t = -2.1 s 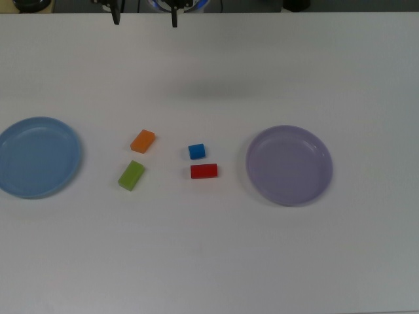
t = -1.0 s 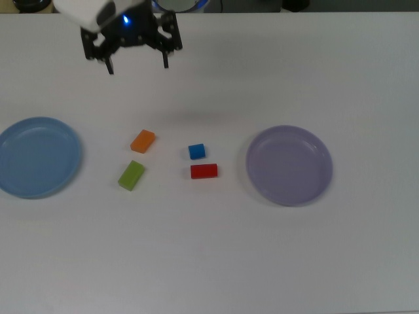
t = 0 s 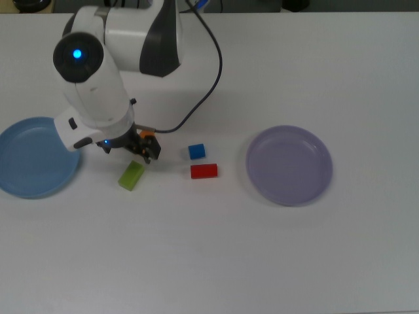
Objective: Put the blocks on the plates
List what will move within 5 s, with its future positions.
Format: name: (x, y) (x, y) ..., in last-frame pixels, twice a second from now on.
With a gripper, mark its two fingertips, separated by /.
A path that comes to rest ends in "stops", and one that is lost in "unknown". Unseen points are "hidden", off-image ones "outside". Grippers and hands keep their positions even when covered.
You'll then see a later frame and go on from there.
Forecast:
green rectangular block: (132, 176) (132, 176) (132, 176) (107, 166) (68, 151) (42, 144) (51, 146) stops
orange rectangular block: (143, 141) (143, 141) (143, 141) (143, 141) (143, 141) (143, 141) (143, 141) (143, 141) (142, 141) (141, 142) (101, 135)
gripper: (111, 150)/(148, 159) (121, 164)/(142, 170) (123, 169)/(144, 175) (118, 168)/(131, 172) (58, 143)/(73, 146) (37, 139)/(51, 141) (42, 141)/(59, 144) (56, 120)/(92, 127) (124, 132)/(159, 139) (134, 141)/(152, 144) (101, 137)/(115, 139)

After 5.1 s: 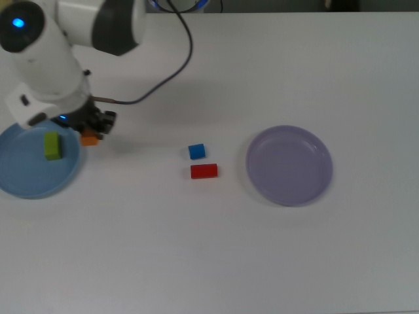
orange rectangular block: (90, 133) (35, 149) (29, 159) (33, 162) stops
red cylinder block: (204, 171) (204, 171) (204, 171) (204, 171) (204, 171) (204, 171) (204, 171) (204, 171) (213, 166) (272, 155) (276, 167)
gripper: (85, 134)/(99, 136) (27, 152)/(42, 155) (24, 157)/(38, 160) (12, 156)/(44, 163) (103, 172)/(145, 170) (173, 166)/(211, 159) (184, 167)/(221, 159) (189, 171)/(217, 167) (192, 165)/(220, 162) (259, 155)/(285, 148) (262, 167)/(287, 160)

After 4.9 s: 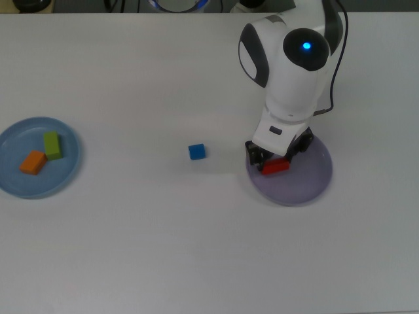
small blue cylinder block: (197, 152) (197, 152) (197, 152) (197, 152) (197, 152) (219, 145) (276, 141) (278, 147) (264, 158) stops
gripper: (260, 167)/(285, 161) (257, 166)/(294, 158) (188, 148)/(226, 143) (176, 150)/(212, 144) (184, 153)/(204, 149) (208, 146)/(224, 142) (267, 142)/(281, 138) (268, 147)/(283, 143) (257, 148)/(291, 138) (204, 128)/(245, 125) (128, 35)/(178, 43)

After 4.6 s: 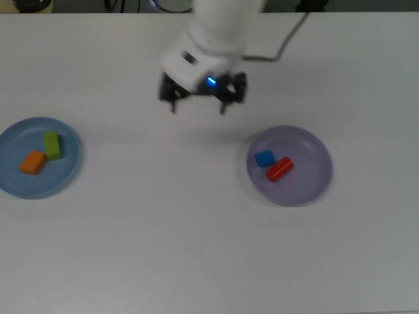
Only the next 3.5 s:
gripper: (175, 109)/(219, 110) (126, 25)/(176, 34) (122, 25)/(172, 33) (113, 28)/(165, 36) stops

